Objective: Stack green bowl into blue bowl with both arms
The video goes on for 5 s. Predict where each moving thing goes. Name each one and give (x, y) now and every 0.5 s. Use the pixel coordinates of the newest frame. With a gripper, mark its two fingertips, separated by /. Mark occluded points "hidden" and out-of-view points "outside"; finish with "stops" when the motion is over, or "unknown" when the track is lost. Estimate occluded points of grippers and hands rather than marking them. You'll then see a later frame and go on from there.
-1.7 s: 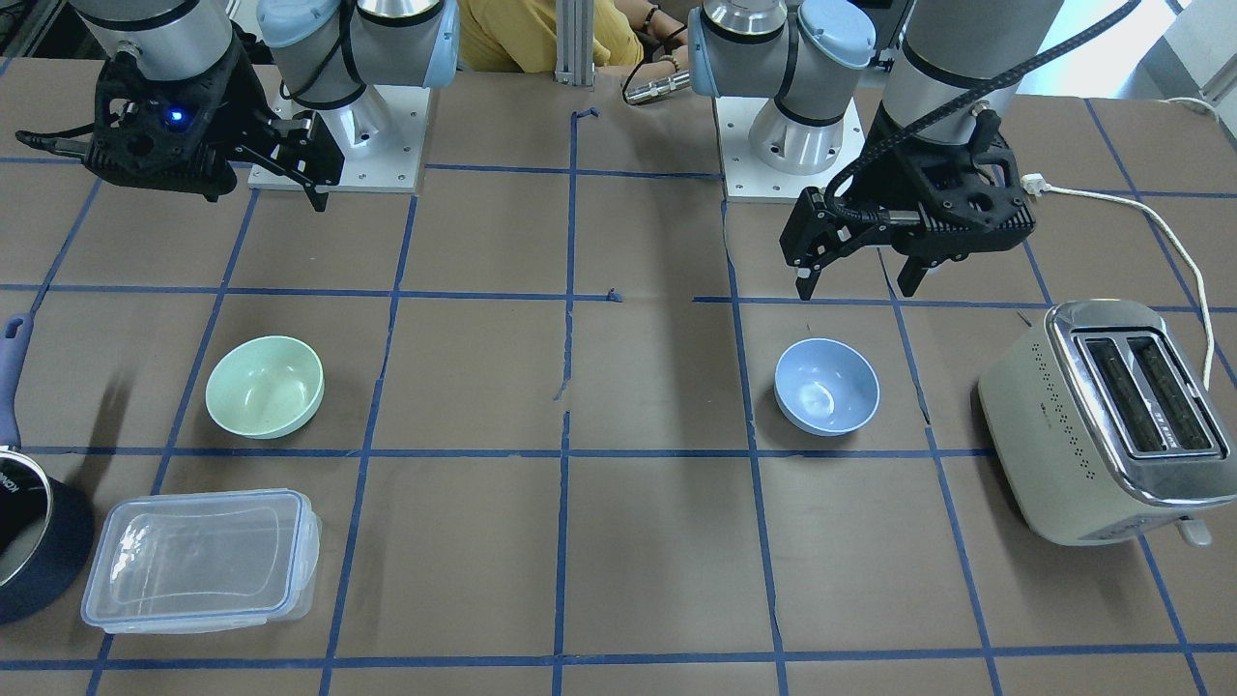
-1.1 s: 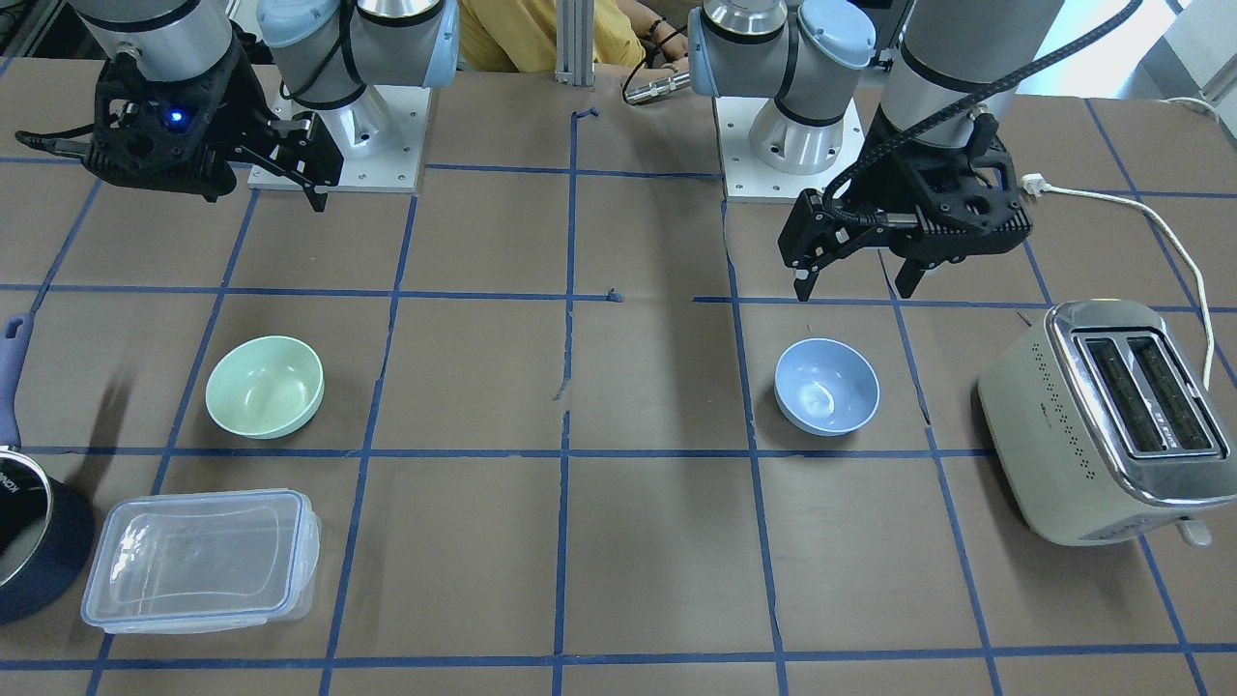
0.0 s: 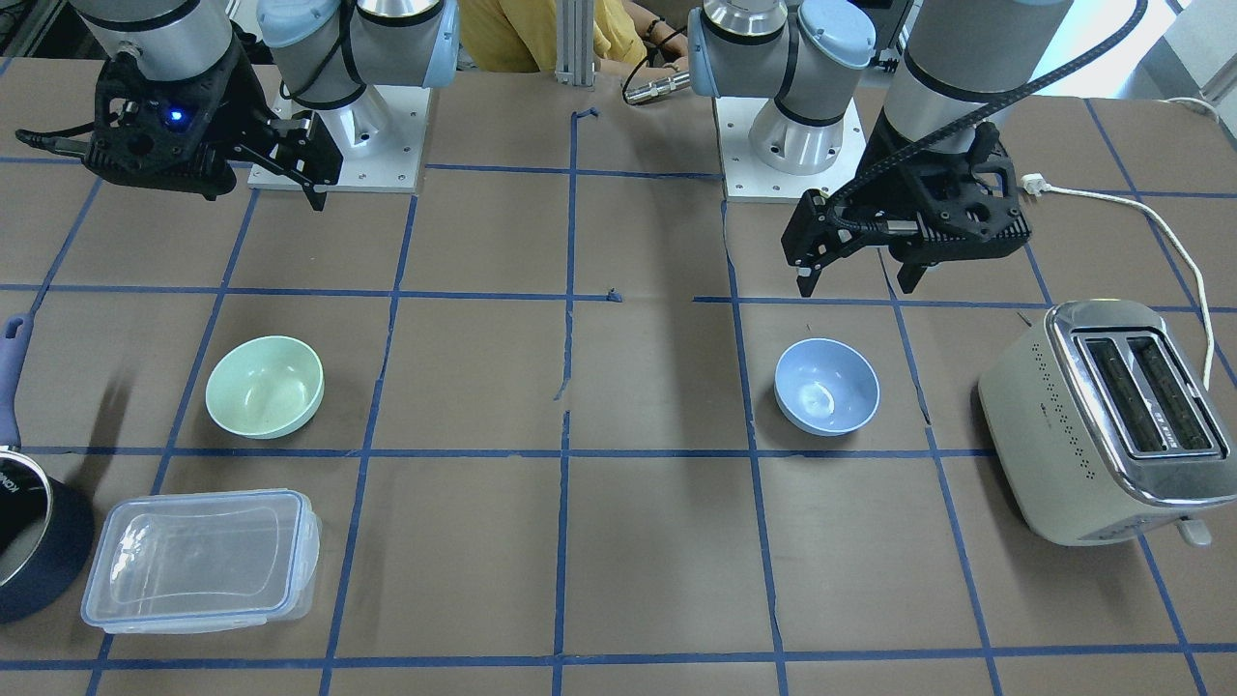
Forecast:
green bowl: (265, 387) (265, 387) (265, 387) (265, 387) (265, 387) (265, 387) (265, 387) (265, 387) (255, 391) (244, 395) (236, 398)
blue bowl: (825, 387) (825, 387) (825, 387) (825, 387) (825, 387) (825, 387) (825, 387) (825, 387) (793, 391) (756, 396) (710, 399)
robot's left gripper: (903, 280)/(811, 288) (900, 278)/(808, 285) (899, 276)/(807, 283) (898, 276)/(806, 283) (897, 276)/(806, 283) (912, 289)/(823, 291) (946, 340)/(869, 340) (923, 378)/(855, 377) (893, 390)/(850, 387) (859, 391)/(855, 390) (735, 390)/(732, 390)
robot's right gripper: (319, 204)/(220, 195) (319, 204)/(220, 194) (318, 207)/(220, 198) (320, 304)/(228, 296) (319, 378)/(237, 371) (334, 392)/(259, 386) (341, 399)/(268, 393) (341, 403)/(275, 398) (312, 404)/(306, 403) (303, 403)/(299, 403) (301, 404)/(297, 404)

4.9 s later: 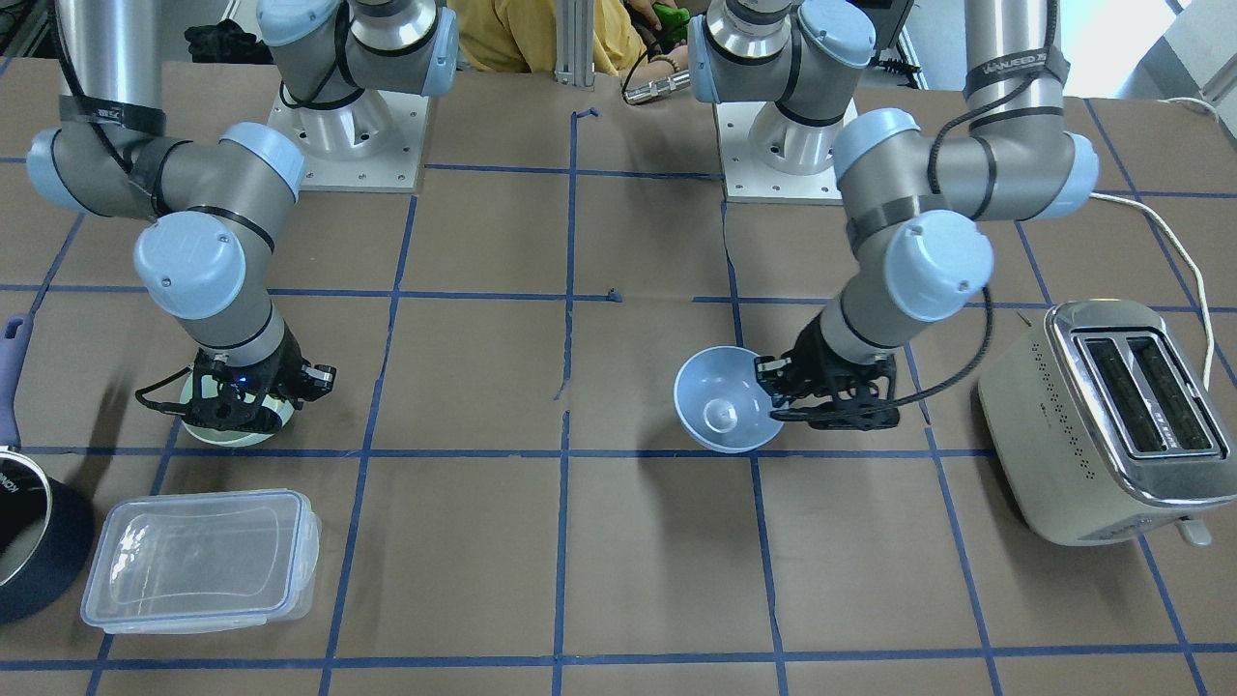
green bowl: (236, 398) (236, 398) (236, 398) (251, 398) (286, 396) (322, 395) (396, 387) (477, 378) (538, 371) (546, 370) (551, 374)
blue bowl: (729, 400) (662, 396) (595, 391) (557, 389) stops
robot's left gripper: (783, 394)/(780, 394) (648, 378)/(645, 378) (614, 371)/(610, 371) (656, 391)/(618, 392) (815, 333)/(723, 327) (893, 289)/(793, 285) (900, 282)/(806, 285) stops
robot's right gripper: (301, 404)/(297, 404) (299, 404)/(295, 404) (298, 404)/(294, 404) (298, 405)/(294, 404) (299, 412)/(295, 411) (375, 403)/(370, 402) (516, 395)/(512, 394) (581, 391)/(577, 391) (602, 381)/(598, 380) (614, 385)/(592, 380) (609, 399)/(530, 382)

